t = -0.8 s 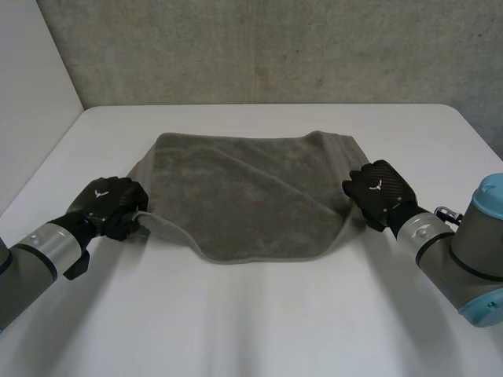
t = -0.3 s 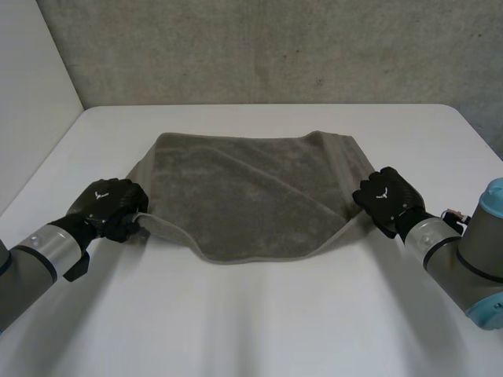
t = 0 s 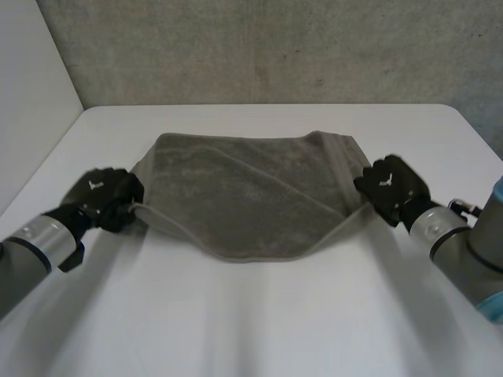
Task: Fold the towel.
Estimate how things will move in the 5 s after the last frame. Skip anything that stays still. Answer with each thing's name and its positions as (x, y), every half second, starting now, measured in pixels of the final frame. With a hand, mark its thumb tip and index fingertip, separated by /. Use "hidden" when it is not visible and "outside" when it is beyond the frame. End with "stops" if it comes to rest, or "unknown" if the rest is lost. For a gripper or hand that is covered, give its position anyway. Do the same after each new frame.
gray towel: (250, 192) (271, 171) (260, 84) (246, 119) (267, 194) (279, 217) (275, 206) (273, 203) (273, 205) (273, 205) (279, 207)
left black-gloved robot hand: (133, 218)/(140, 201) (97, 151)/(105, 139) outside (94, 188)/(104, 183) (91, 178)/(100, 172) (127, 175)/(134, 165) (139, 171)/(143, 140) (138, 161)/(144, 110) (130, 185)/(135, 129) (129, 207)/(132, 153) (129, 208)/(132, 154)
right black-gloved robot hand: (371, 204)/(358, 189) (445, 129)/(434, 118) outside (391, 196)/(379, 191) (437, 181)/(425, 174) (425, 182)/(414, 175) (406, 165)/(397, 154) (403, 159)/(389, 117) (410, 206)/(390, 151) (417, 225)/(402, 195) (347, 204)/(335, 188)

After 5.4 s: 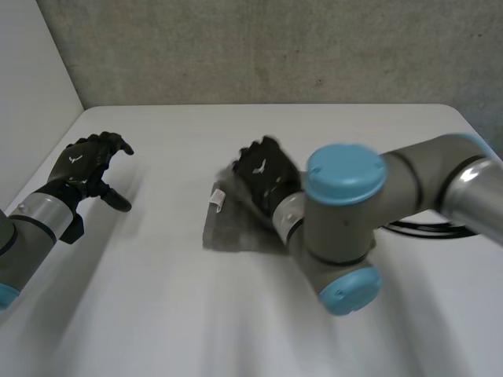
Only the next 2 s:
gray towel: (287, 210) (281, 212) (294, 216) (279, 218) (266, 218)
left black-gloved robot hand: (129, 208)/(132, 154) (158, 221)/(166, 167) (173, 231)/(184, 176) (177, 194)/(184, 133) (179, 166)/(184, 101)
right black-gloved robot hand: (248, 187)/(235, 170) (350, 247)/(327, 188) (371, 245)/(359, 223) (293, 247)/(278, 228) (232, 247)/(211, 228)

